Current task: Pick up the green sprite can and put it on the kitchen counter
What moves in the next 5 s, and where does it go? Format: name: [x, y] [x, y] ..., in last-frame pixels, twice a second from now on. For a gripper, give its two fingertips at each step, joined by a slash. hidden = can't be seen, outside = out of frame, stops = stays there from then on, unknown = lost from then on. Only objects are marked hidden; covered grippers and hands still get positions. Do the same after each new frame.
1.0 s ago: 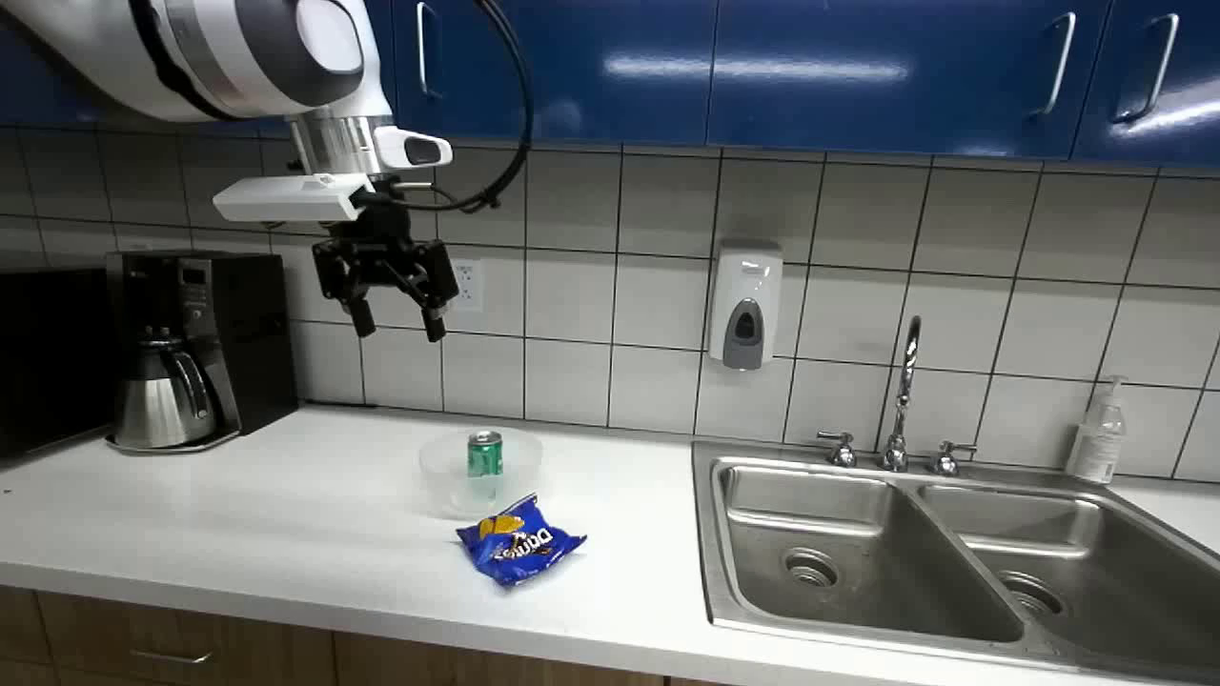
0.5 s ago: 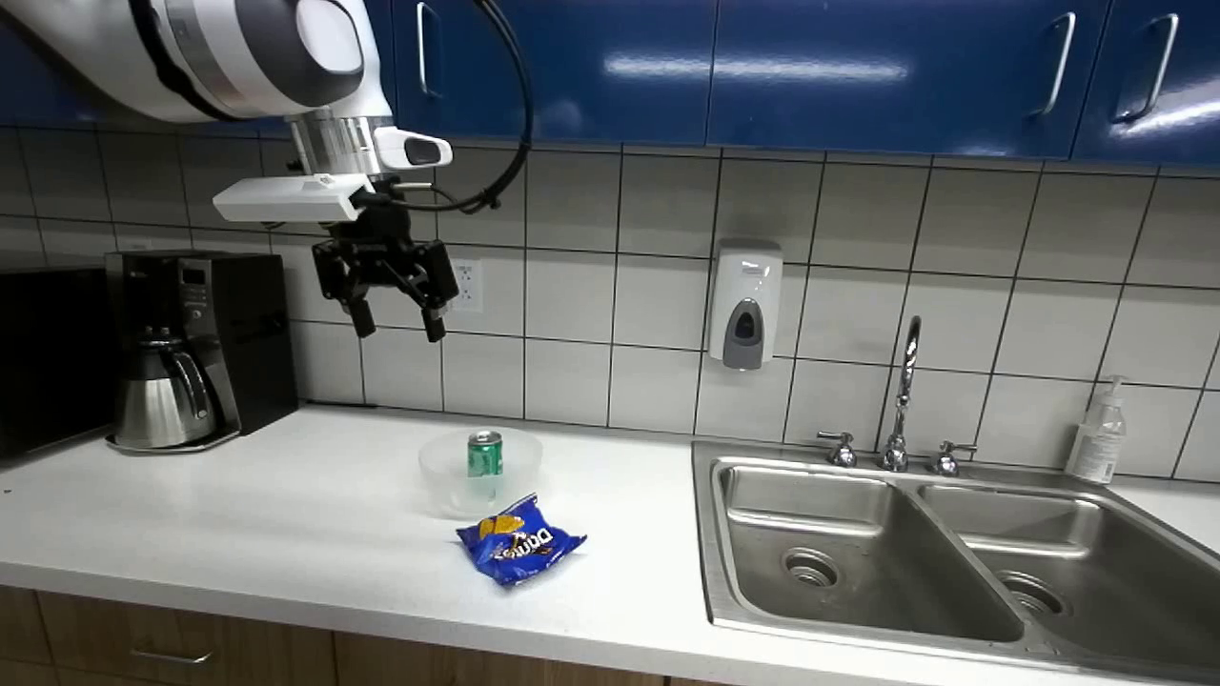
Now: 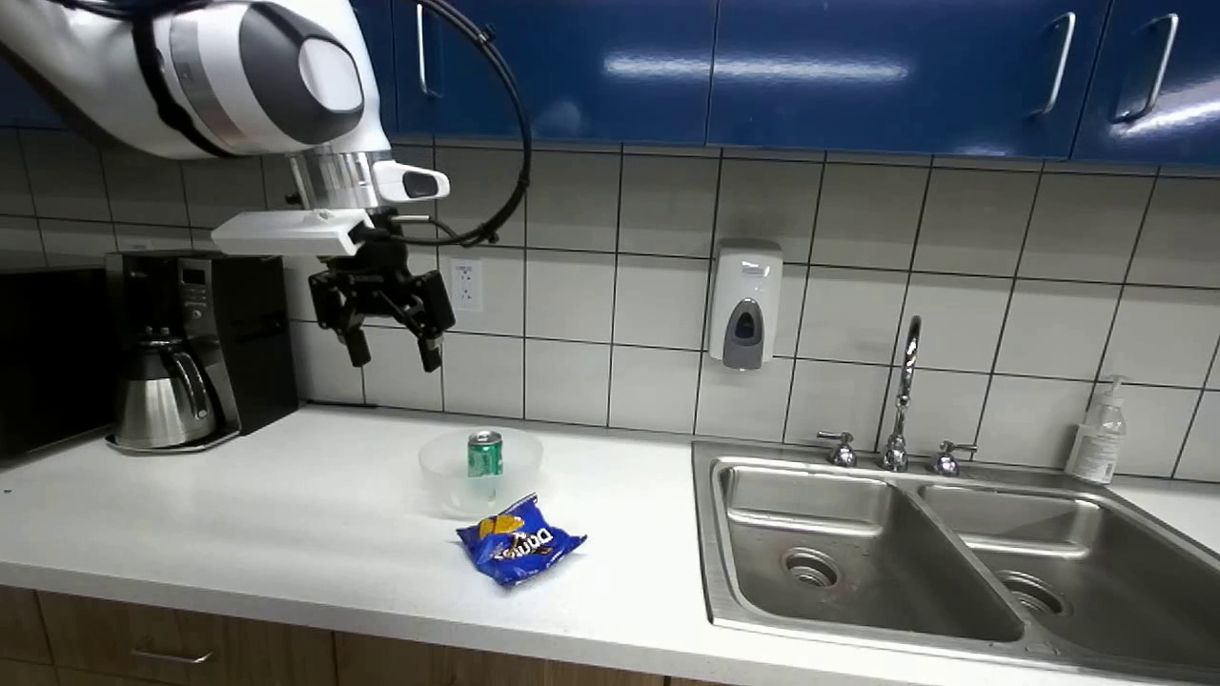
gripper: [434, 368]/[366, 366] [443, 434]/[376, 432] [478, 465]/[418, 460] [510, 465]/[457, 458] [516, 456]/[467, 449] [510, 452]/[465, 443] [508, 450]/[465, 441] [508, 453]/[466, 443] [510, 457]/[468, 448] [511, 464]/[469, 455] [503, 471]/[474, 464]

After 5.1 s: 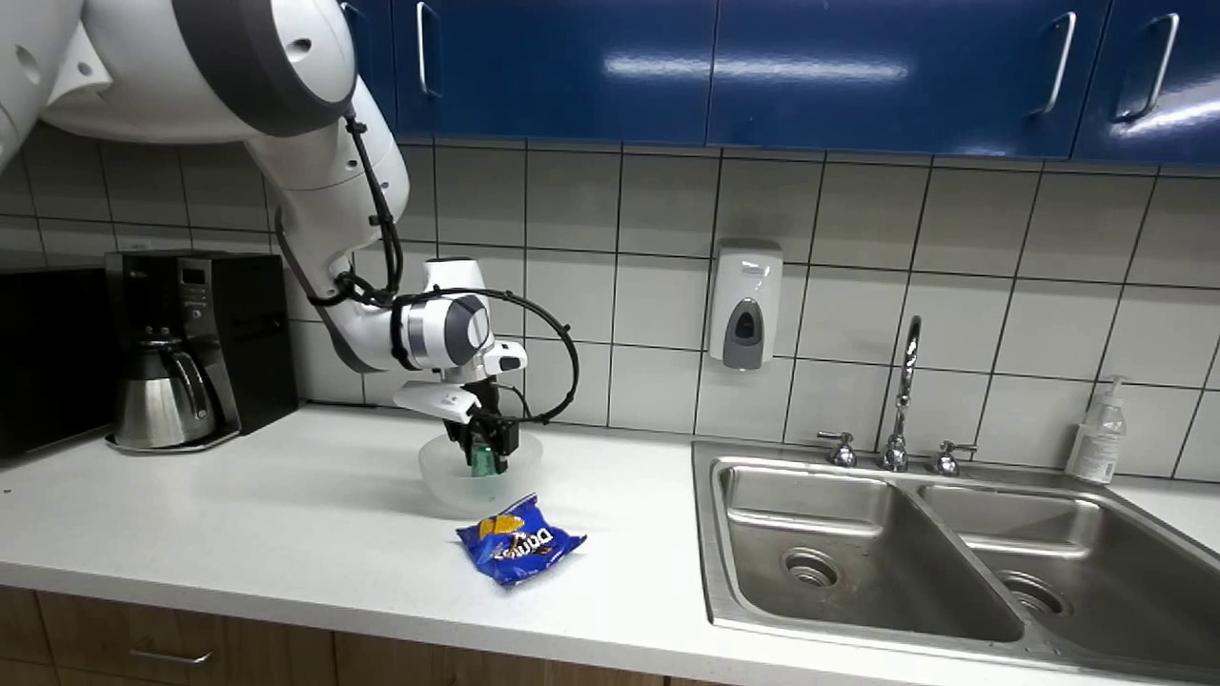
green Sprite can: [486, 465] [485, 448] [474, 408] [448, 392] [412, 415] [392, 452] [381, 491] [393, 516] [405, 534] stops
gripper: [502, 471]/[474, 464] [498, 454]/[470, 448] [494, 411]/[464, 406] [467, 384]/[433, 380] [434, 413]/[396, 409] [406, 457]/[365, 454] [401, 491]/[359, 488] [409, 517]/[368, 514] [423, 535]/[384, 531] [426, 535]/[386, 531] [435, 516]/[378, 511]

